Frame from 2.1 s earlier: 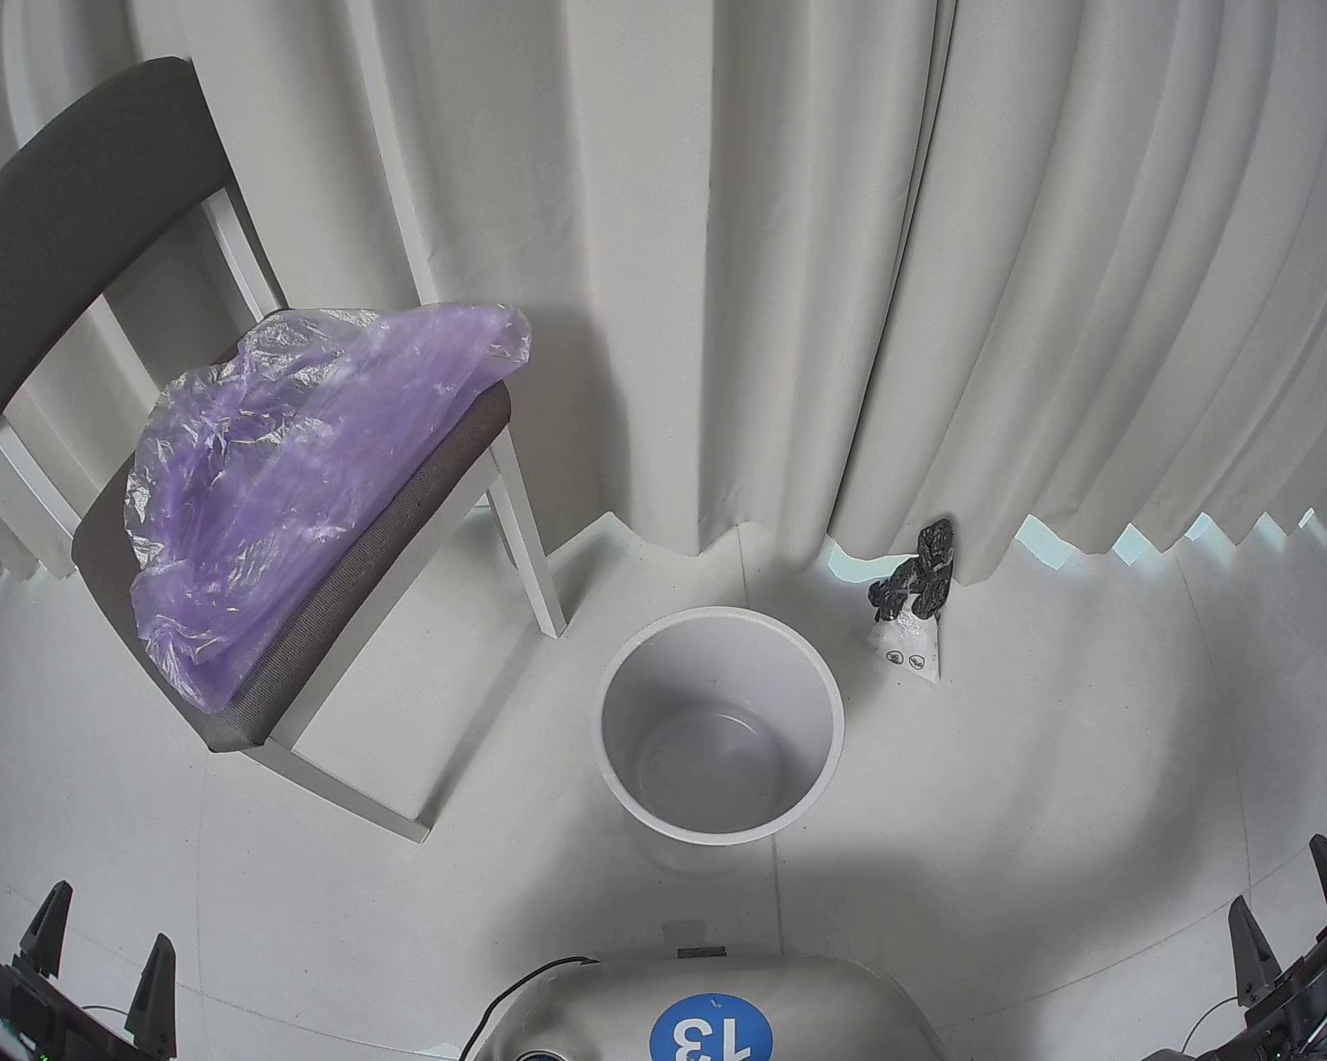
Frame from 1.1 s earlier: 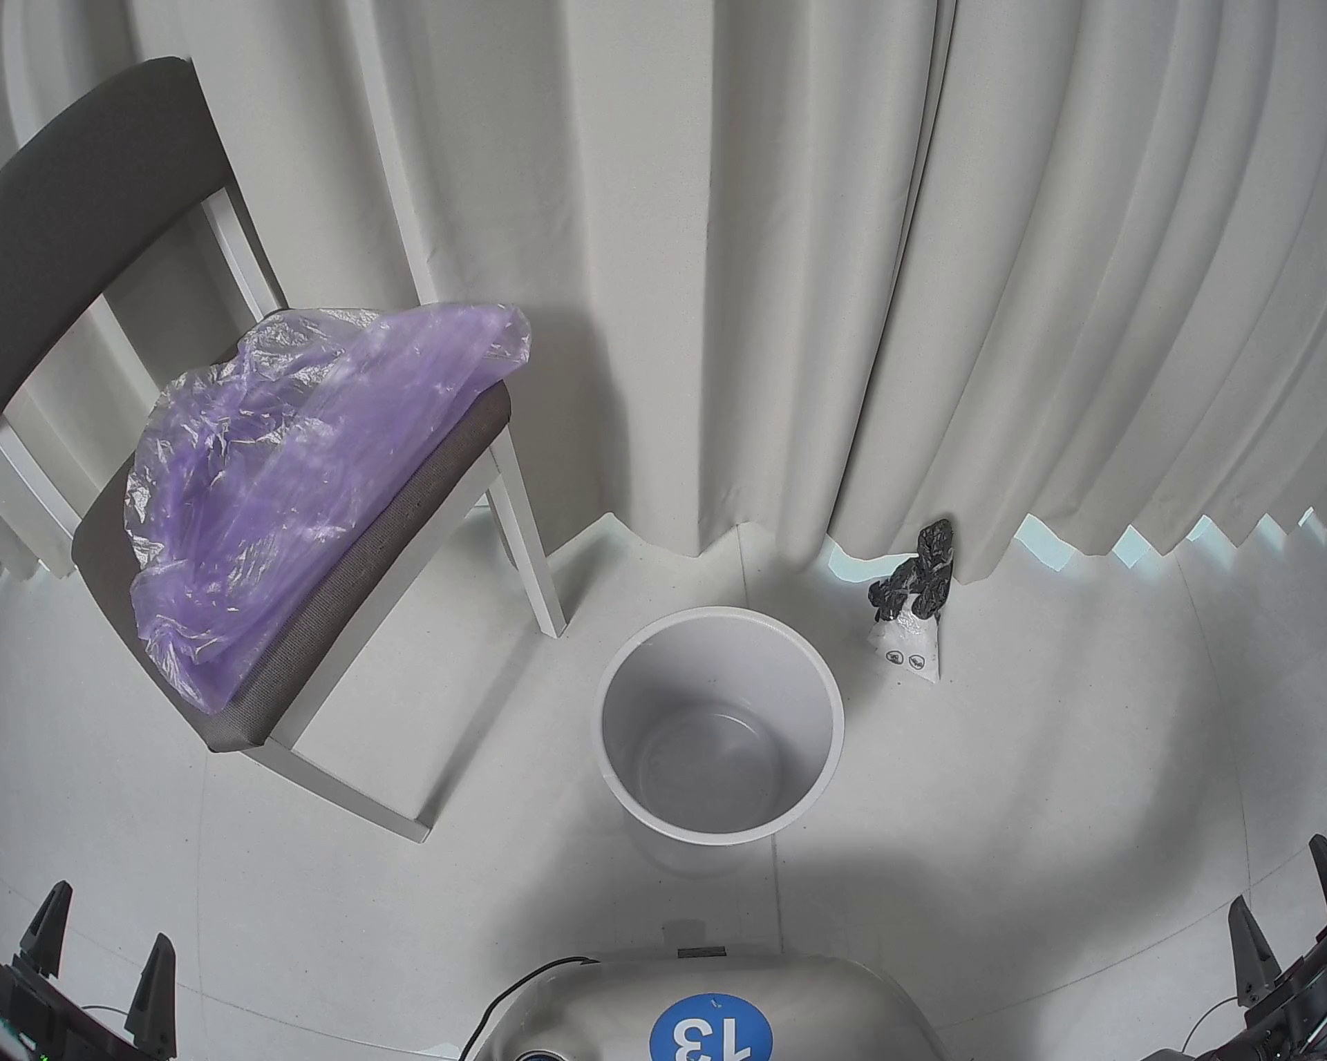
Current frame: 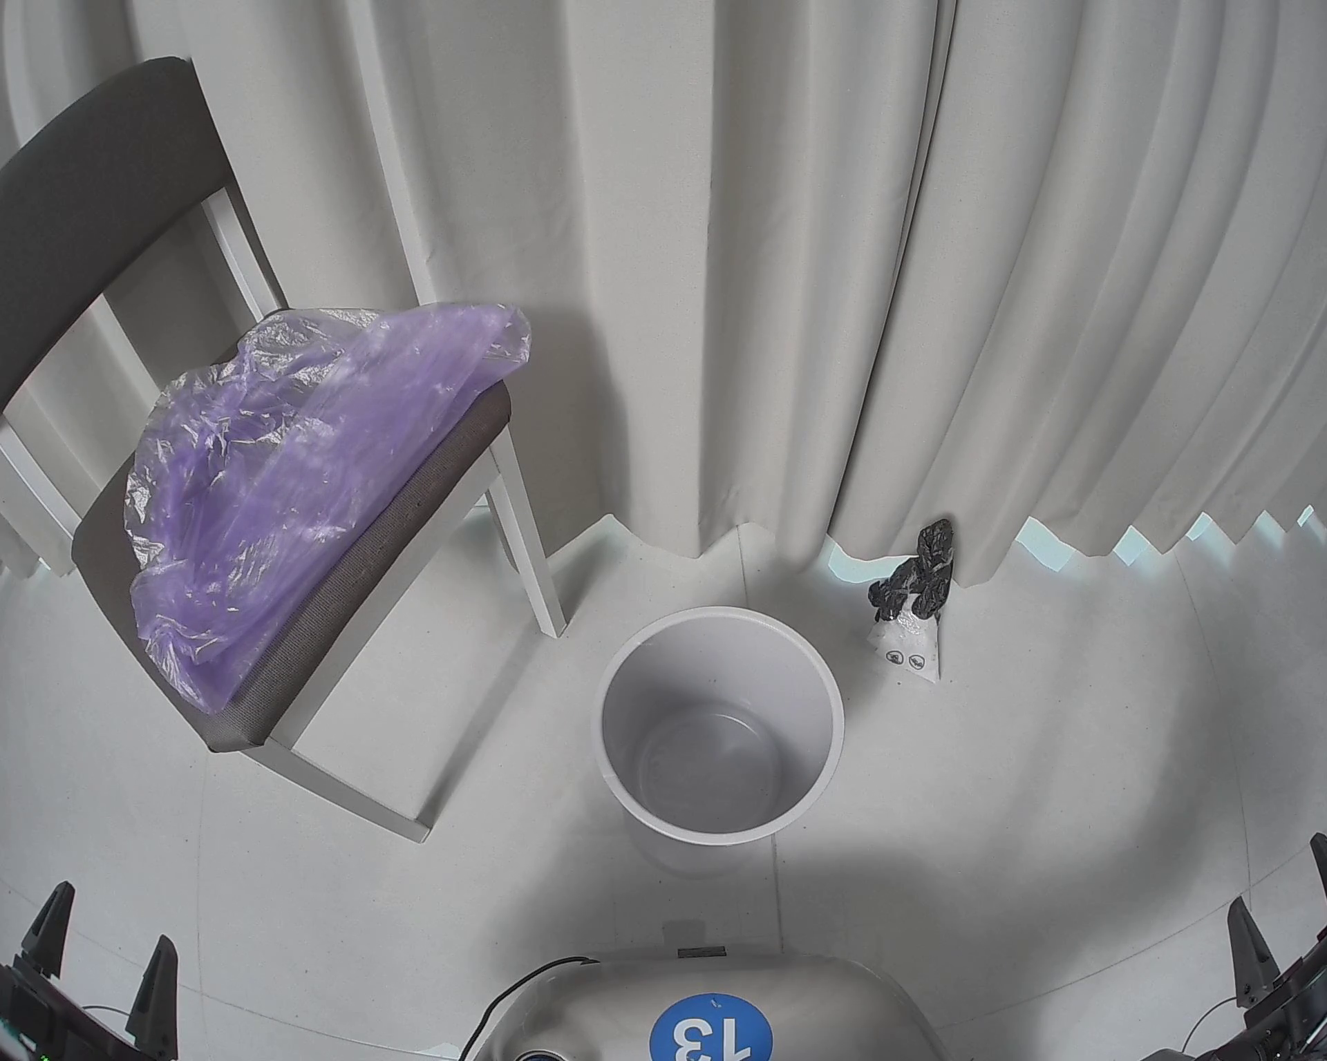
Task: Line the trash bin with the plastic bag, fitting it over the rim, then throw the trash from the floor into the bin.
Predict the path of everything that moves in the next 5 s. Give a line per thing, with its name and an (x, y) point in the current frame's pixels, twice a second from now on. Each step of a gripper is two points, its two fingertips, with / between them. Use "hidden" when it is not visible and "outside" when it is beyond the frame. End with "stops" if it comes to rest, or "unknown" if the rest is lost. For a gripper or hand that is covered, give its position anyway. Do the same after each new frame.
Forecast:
robot's left gripper: (75, 888)/(174, 946) outside/(70, 888) (24, 671)/(128, 746) (96, 614)/(193, 682) (112, 596)/(205, 663) (118, 590)/(207, 660) (108, 579)/(197, 649) (95, 565)/(184, 635) (91, 553)/(180, 622) (90, 553)/(176, 619) (125, 583)/(130, 586)
robot's right gripper: (1242, 900)/(1318, 837) outside outside (1289, 483)/outside (1283, 482)/outside (1279, 484)/(1326, 505) (1273, 486)/(1321, 507) (1269, 484)/(1317, 508) stops

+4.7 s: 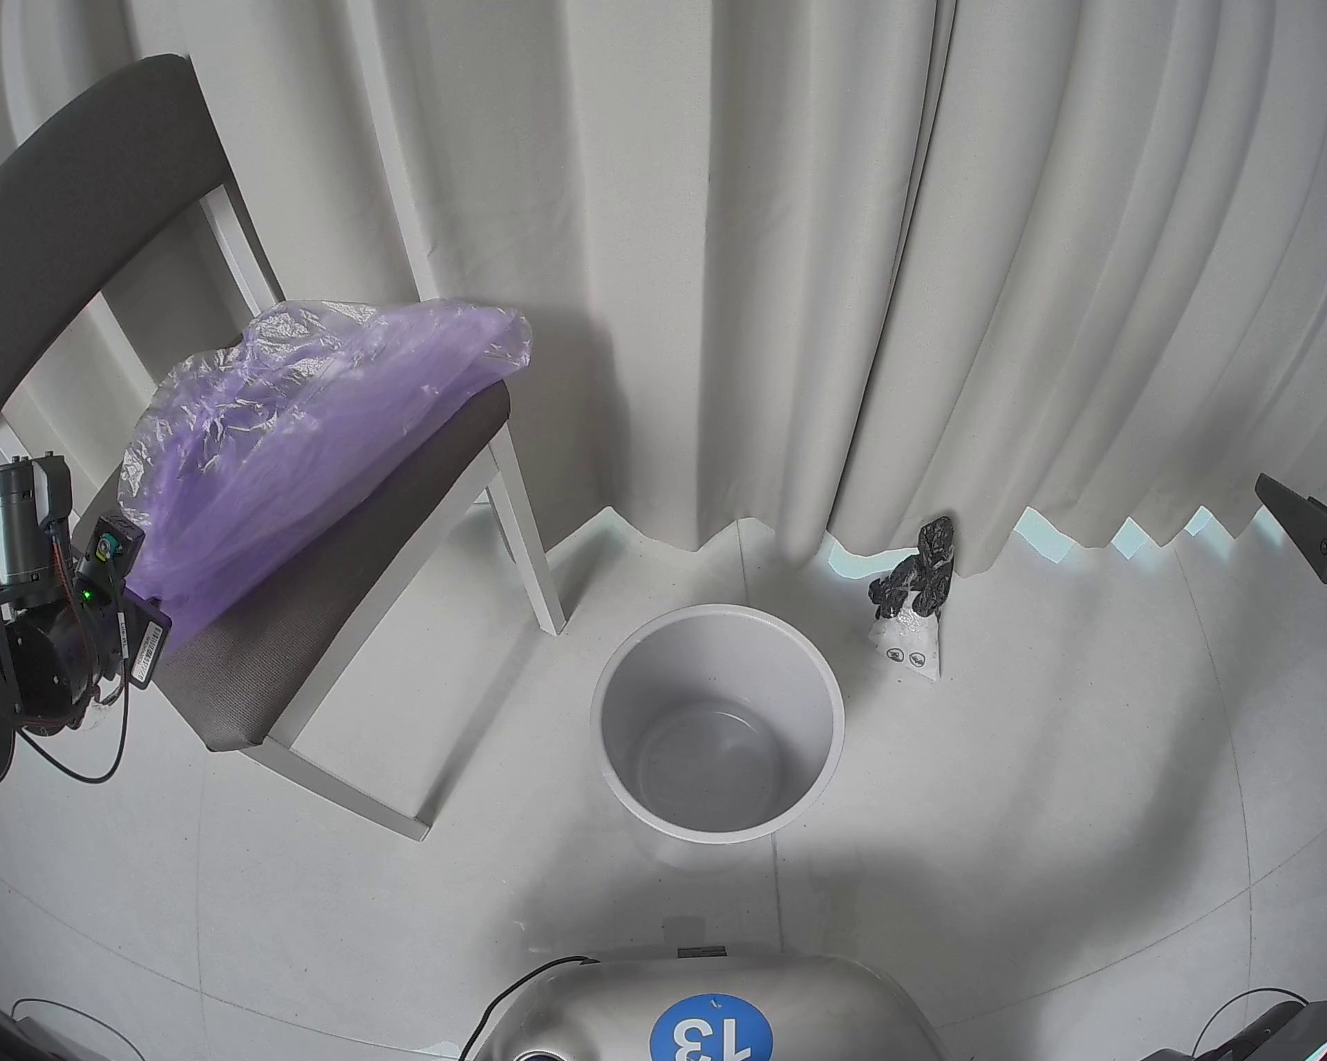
purple plastic bag: (296, 446) (295, 442) (296, 430) (290, 399) (288, 365) (303, 300) (323, 294) (335, 335) (346, 376) (354, 398) (364, 397)
robot's left gripper: (115, 576)/(145, 599) (121, 575)/(125, 579) (110, 522)/(115, 525) (70, 419)/(75, 421) (80, 307)/(85, 309) (134, 167)/(141, 168) (150, 110)/(157, 110) (199, 46)/(207, 46) (216, 37)/(224, 37) (233, 38)/(242, 38) (248, 34)/(257, 34)
robot's right gripper: (1267, 482)/(1311, 506) (1261, 483)/(1304, 504) (1196, 420)/(1248, 469) (1087, 511)/(1173, 507) (1068, 533)/(1156, 500) (998, 583)/(1096, 541) (869, 674)/(984, 607) (758, 762)/(884, 684) (664, 825)/(800, 751) (524, 761)/(683, 720) (480, 726)/(635, 706)

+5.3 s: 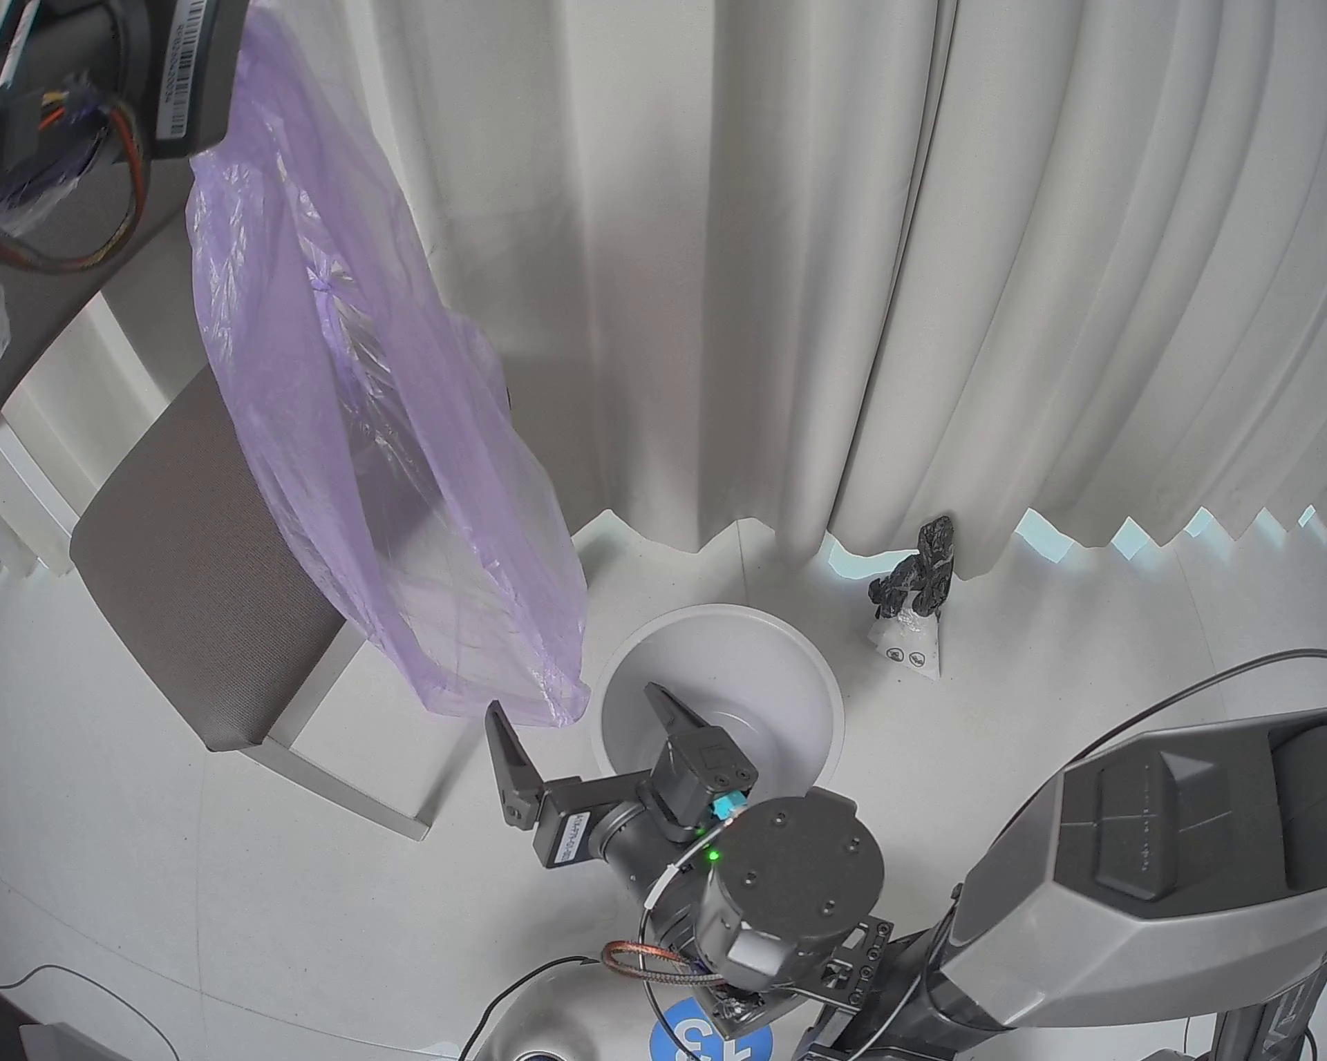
purple plastic bag: (375, 398) (375, 377) (390, 368) (389, 365) (388, 352) (386, 351) (399, 354) (430, 343) (446, 356) (502, 398) (543, 477)
robot's left gripper: (242, 26)/(252, 25) outside outside outside outside outside outside outside (219, 18)/(229, 16) (210, 127)/(219, 129) (194, 273)/(202, 279)
robot's right gripper: (501, 697)/(651, 685) (533, 628)/(680, 633) (538, 615)/(683, 624) (547, 627)/(691, 633) (560, 629)/(701, 634) (561, 628)/(703, 632) (573, 625)/(694, 628) (632, 625)/(639, 626) (648, 612)/(655, 612) (762, 625)/(769, 625) (888, 714)/(894, 712)

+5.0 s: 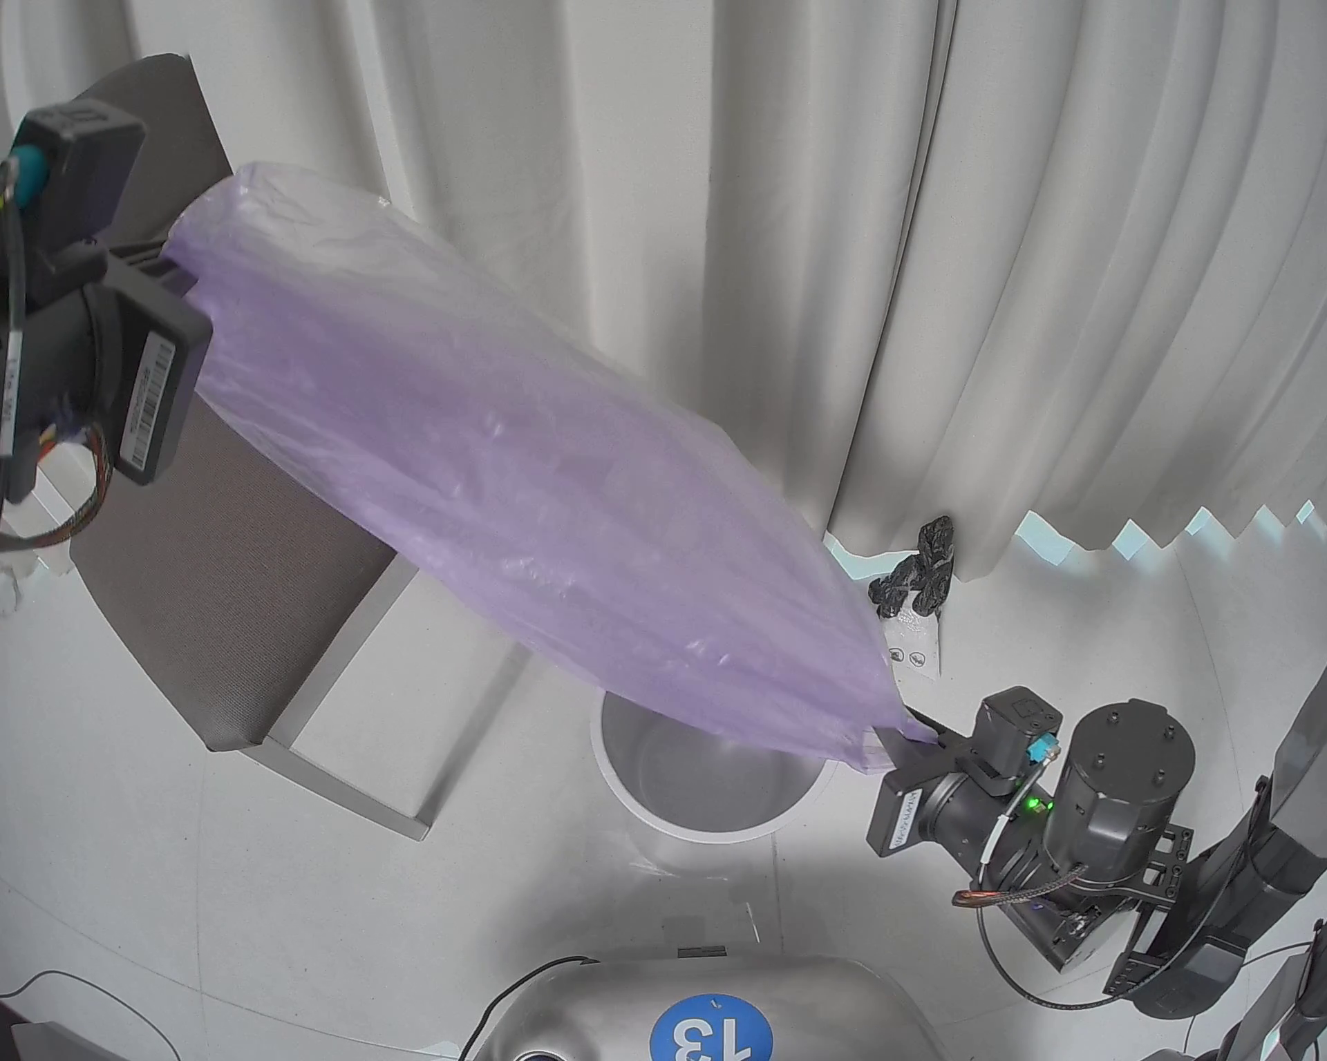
purple plastic bag: (543, 477) (595, 543) (649, 573) (703, 604) (747, 634) (753, 664) (758, 695) (759, 717) (753, 729) (747, 740) (740, 750)
robot's left gripper: (194, 273)/(202, 279) (286, 339)/(294, 345) (444, 406)/(451, 412) (543, 532)/(551, 535) (566, 533)/(575, 535) (593, 605)/(601, 607) (592, 664)/(599, 665) (599, 679)/(607, 681) (613, 666)/(620, 667) (628, 697)/(635, 698) (629, 705)/(635, 706)
robot's right gripper: (888, 714)/(894, 712) (926, 709)/(932, 708) (963, 680)/(968, 679) (974, 650)/(979, 649) (967, 637)/(972, 635) (940, 605)/(945, 603) (956, 631)/(961, 629) (910, 696)/(914, 693) (892, 718)/(897, 716) (893, 724)/(898, 722) (882, 745)/(887, 743)

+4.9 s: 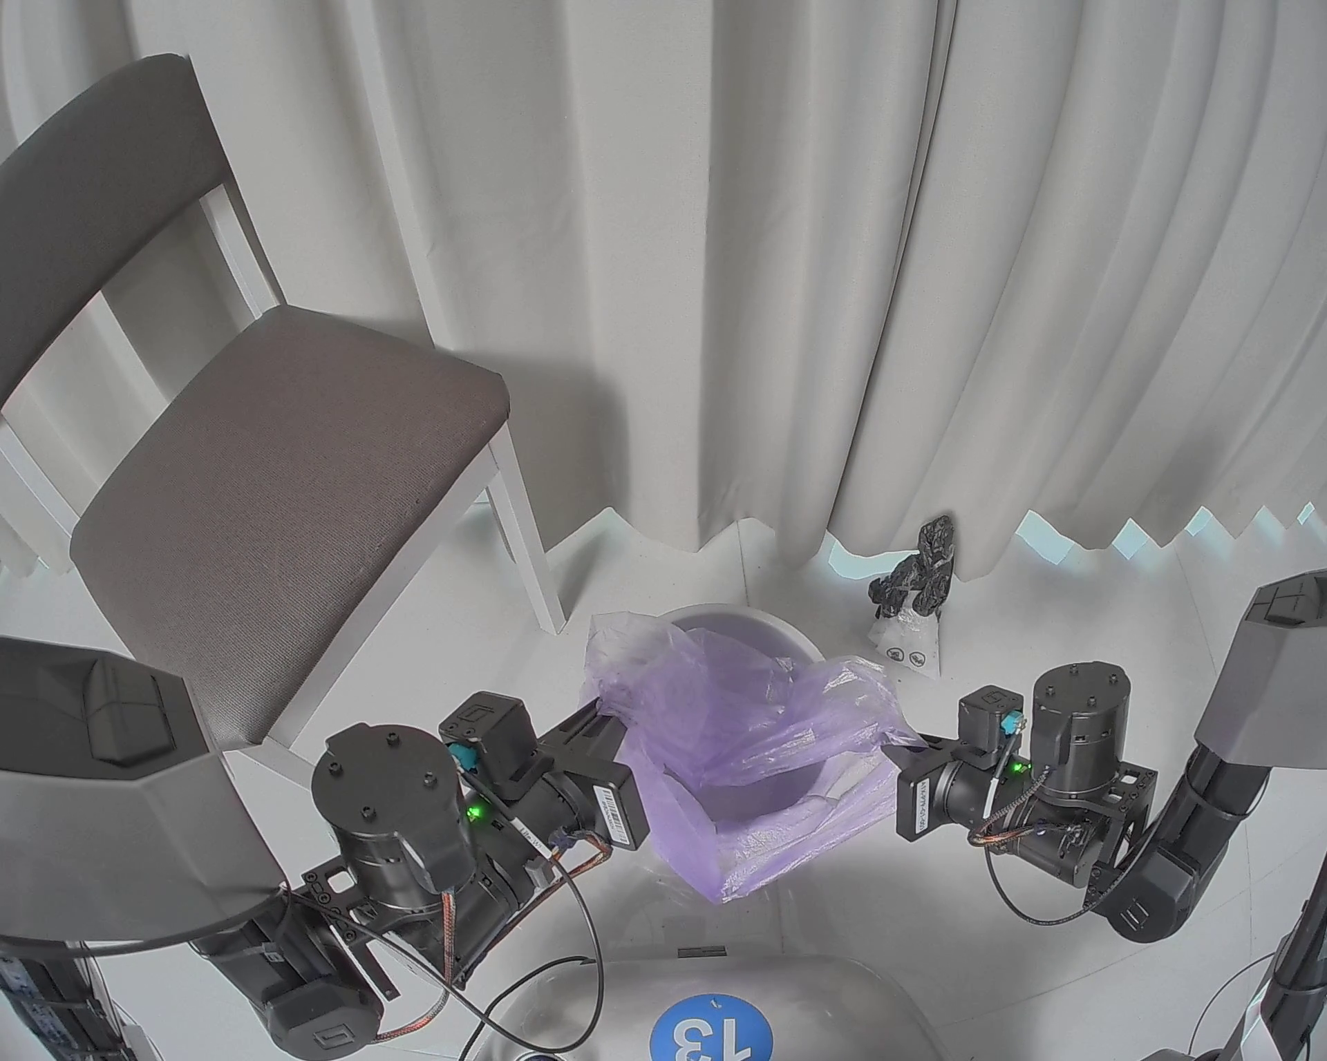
purple plastic bag: (740, 748) (740, 756) (742, 754) (760, 737) (771, 723) (762, 718) (742, 717) (737, 736) (736, 764) stops
robot's left gripper: (626, 704)/(633, 706) (627, 712)/(634, 713) (621, 706)/(627, 707) (611, 690)/(617, 691) (610, 677)/(616, 677) (585, 706)/(590, 706) (529, 727)/(534, 728) (512, 739)/(517, 740) (506, 795)/(511, 797) (508, 832)/(512, 835) (517, 847)/(522, 850)
robot's right gripper: (884, 741)/(888, 739) (876, 745)/(880, 743) (886, 735)/(890, 734) (931, 694)/(935, 692) (952, 675)/(956, 674) (964, 668)/(968, 667) (980, 689)/(984, 688) (979, 730)/(983, 728) (971, 757)/(975, 754) (980, 788)/(984, 785) (971, 784)/(975, 781)

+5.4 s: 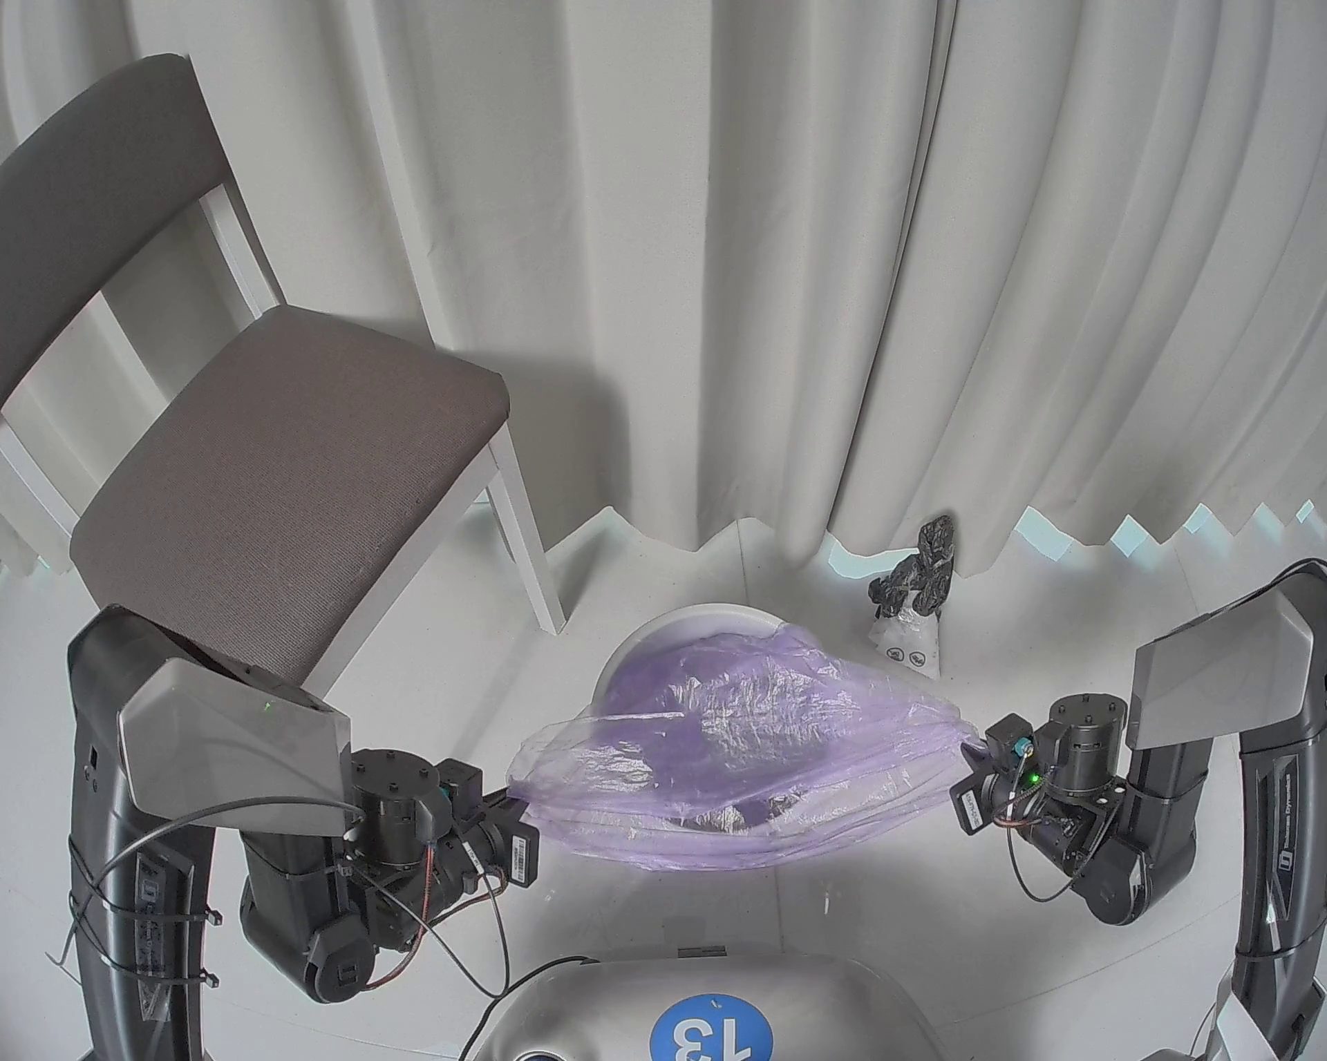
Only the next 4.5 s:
robot's left gripper: (525, 793)/(530, 794) (530, 762)/(535, 763) (522, 783)/(527, 785) (535, 770)/(540, 772) (543, 781)/(548, 783) (542, 777)/(547, 778) (536, 766)/(540, 767) (530, 750)/(534, 751) (534, 741)/(538, 742) (536, 738)/(541, 739)
robot's right gripper: (967, 741)/(971, 739) (969, 699)/(973, 697) (928, 747)/(933, 745) (941, 728)/(945, 727) (923, 725)/(927, 725) (932, 709)/(936, 708) (955, 695)/(959, 693) (943, 788)/(946, 786) (905, 827)/(978, 775) (927, 811)/(1004, 748)

